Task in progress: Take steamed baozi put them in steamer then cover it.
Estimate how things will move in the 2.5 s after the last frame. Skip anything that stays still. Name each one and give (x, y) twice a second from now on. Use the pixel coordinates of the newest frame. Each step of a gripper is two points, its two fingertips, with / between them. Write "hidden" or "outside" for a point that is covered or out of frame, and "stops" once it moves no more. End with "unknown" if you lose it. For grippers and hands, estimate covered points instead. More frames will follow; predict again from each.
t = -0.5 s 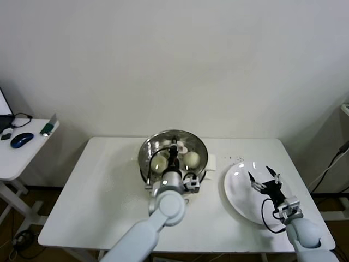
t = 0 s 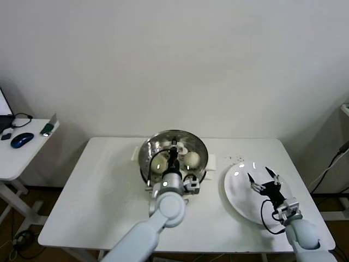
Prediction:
robot's left gripper: (175, 137)/(175, 139) (175, 135)/(175, 142) (170, 132)/(172, 148) (150, 131)/(157, 147) (95, 149)/(115, 160) (75, 169)/(101, 172)

